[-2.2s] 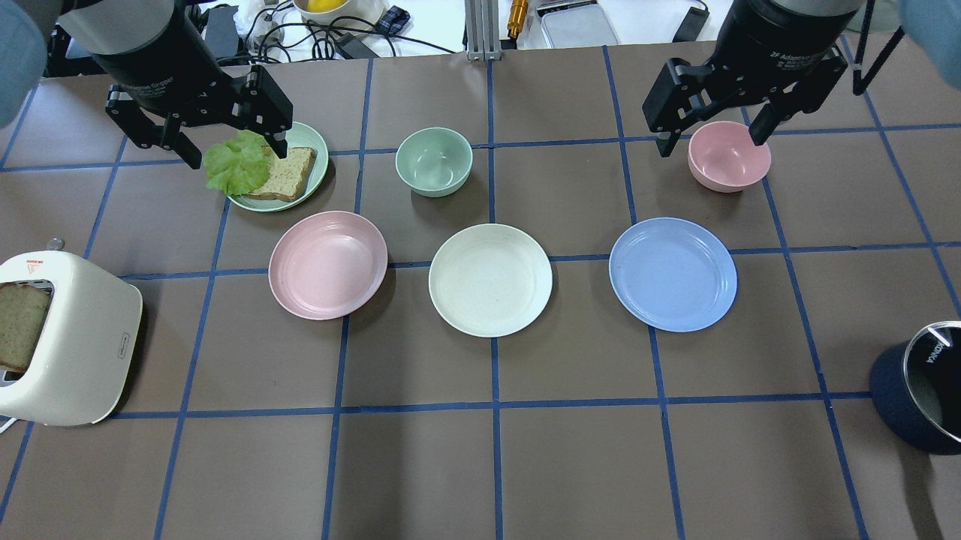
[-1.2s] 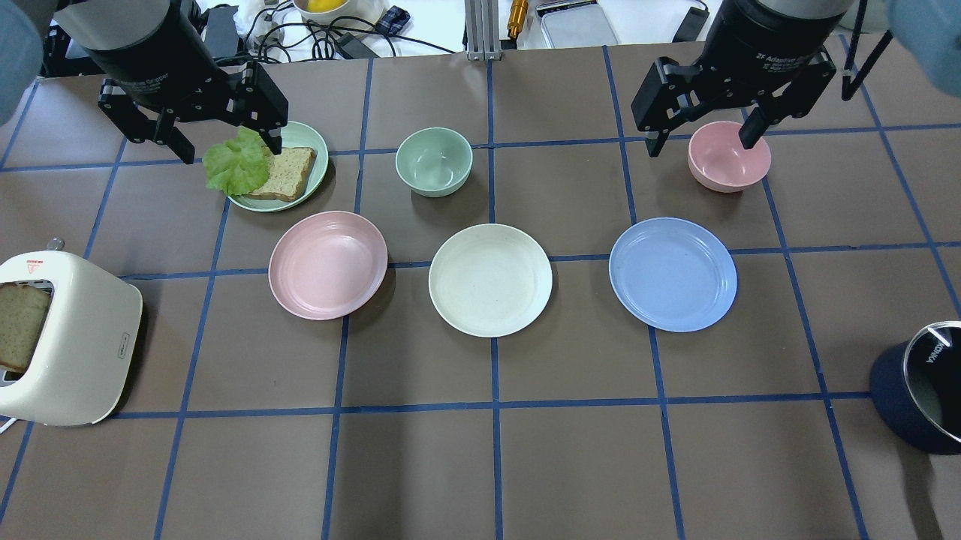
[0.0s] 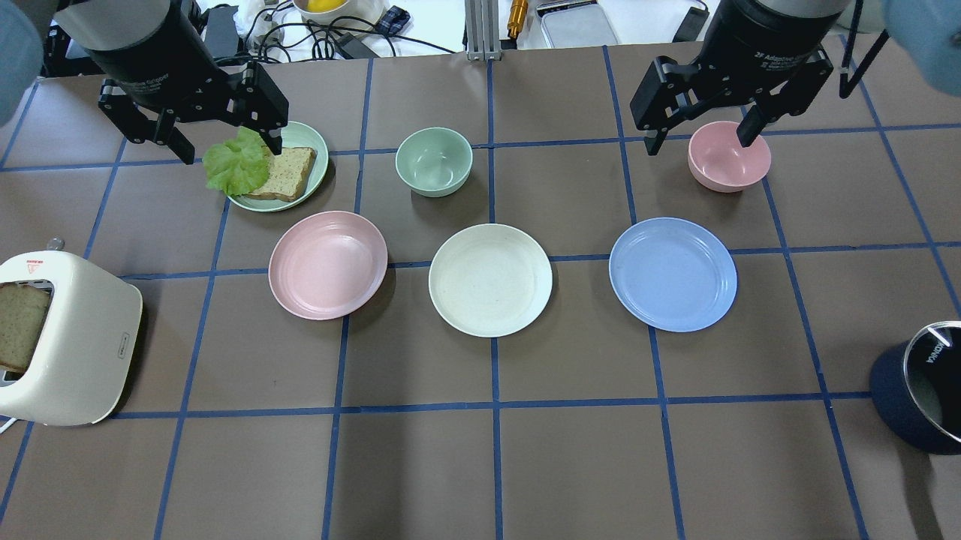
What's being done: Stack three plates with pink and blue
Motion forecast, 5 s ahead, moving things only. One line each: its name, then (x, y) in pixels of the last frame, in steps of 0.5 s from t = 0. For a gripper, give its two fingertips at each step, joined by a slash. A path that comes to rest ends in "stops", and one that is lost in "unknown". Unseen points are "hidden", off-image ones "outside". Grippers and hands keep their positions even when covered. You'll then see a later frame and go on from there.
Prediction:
robot's left gripper: (195, 158)/(275, 149) (194, 157)/(274, 148) (191, 160)/(272, 151) (194, 160)/(274, 151) (211, 172)/(286, 162) (281, 201)/(343, 190) (330, 226)/(383, 217) (362, 249)/(405, 242) (368, 249)/(386, 247) (369, 241)/(375, 240) (387, 235)/(391, 235)
robot's right gripper: (652, 148)/(737, 141) (652, 146)/(736, 140) (651, 146)/(736, 140) (651, 146)/(735, 139) (651, 144)/(735, 137) (651, 144)/(735, 137) (654, 148)/(738, 140) (650, 173)/(727, 167) (641, 201)/(711, 196) (682, 203)/(749, 199) (739, 218)/(804, 213)

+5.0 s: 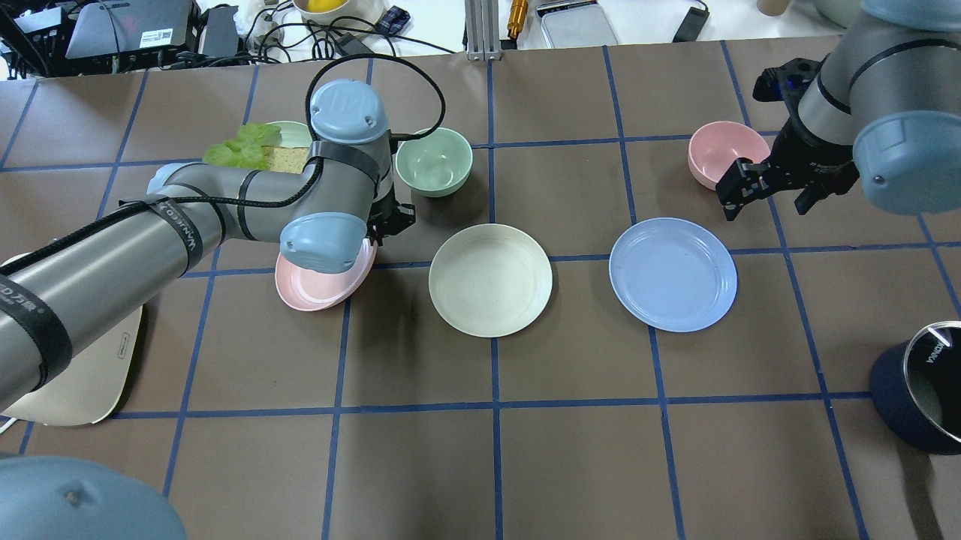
pink plate: (326, 258) (387, 240) (450, 260) (483, 278) (488, 279) stops
blue plate: (673, 274) (673, 274) (673, 274) (673, 274) (673, 274) (673, 273) (674, 270) (676, 267) (679, 252) (675, 234) (643, 215)
robot's left gripper: (382, 237)/(385, 237) (439, 221)/(443, 221) (503, 240)/(507, 240) (537, 260)/(541, 260) (538, 259)/(544, 258) (513, 233)/(554, 229) (456, 171)/(516, 160) (317, 129)/(385, 112) (250, 112)/(325, 88) (242, 156)/(317, 133) (230, 167)/(305, 146)
robot's right gripper: (737, 217)/(801, 211) (734, 238)/(794, 231) (713, 263)/(766, 257) (713, 263)/(750, 258) (717, 256)/(745, 252) (718, 258)/(741, 255) (727, 256)/(732, 255) (732, 250)/(735, 249) (739, 235)/(742, 234) (736, 220)/(738, 220) (718, 195)/(720, 195)

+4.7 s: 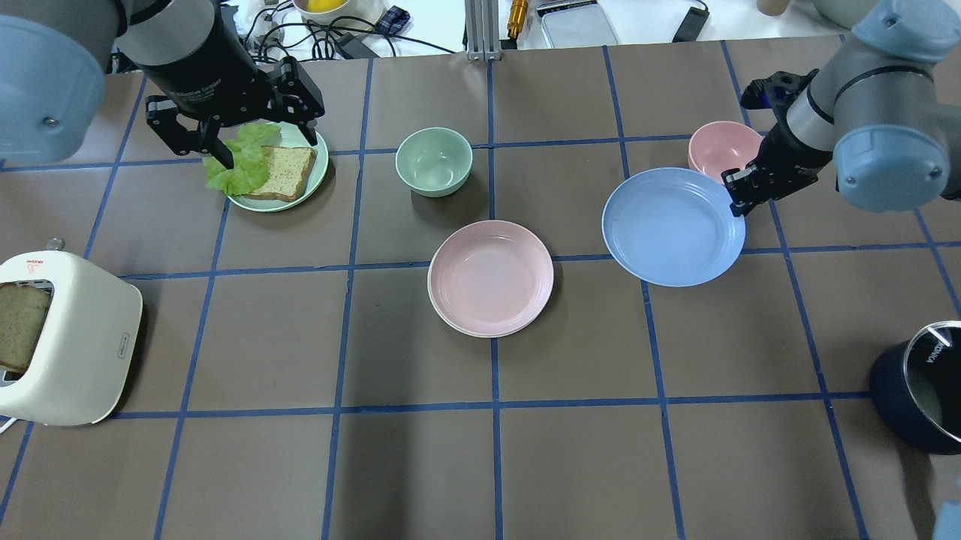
blue plate: (673, 226) (628, 209) (600, 209) (555, 220) (518, 230) (503, 244) (493, 256) (488, 262) (486, 267) stops
robot's right gripper: (735, 211)/(738, 211) (697, 194)/(700, 194) (656, 200)/(659, 200) (616, 212)/(618, 212) (579, 224)/(582, 224) (563, 242)/(566, 242) (554, 251)/(556, 251) (547, 258)/(550, 258) (547, 262)/(549, 262) stops

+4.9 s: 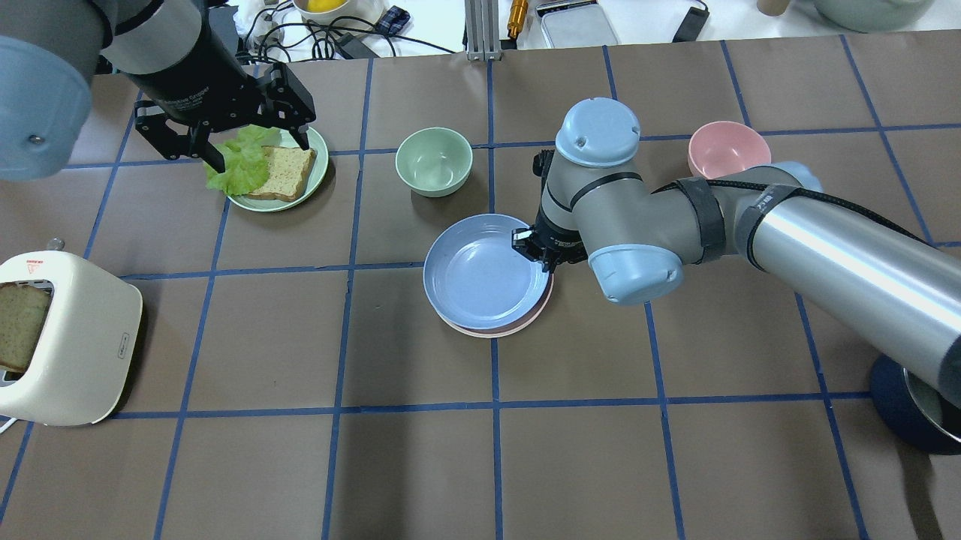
robot's right gripper: (546, 266)/(549, 266) (535, 260)/(563, 262) (532, 241)/(583, 243) (554, 220)/(612, 215) (595, 216)/(659, 207) (612, 223)/(680, 212) (622, 227)/(694, 215) (639, 206)/(717, 194) (647, 190)/(727, 178) stops

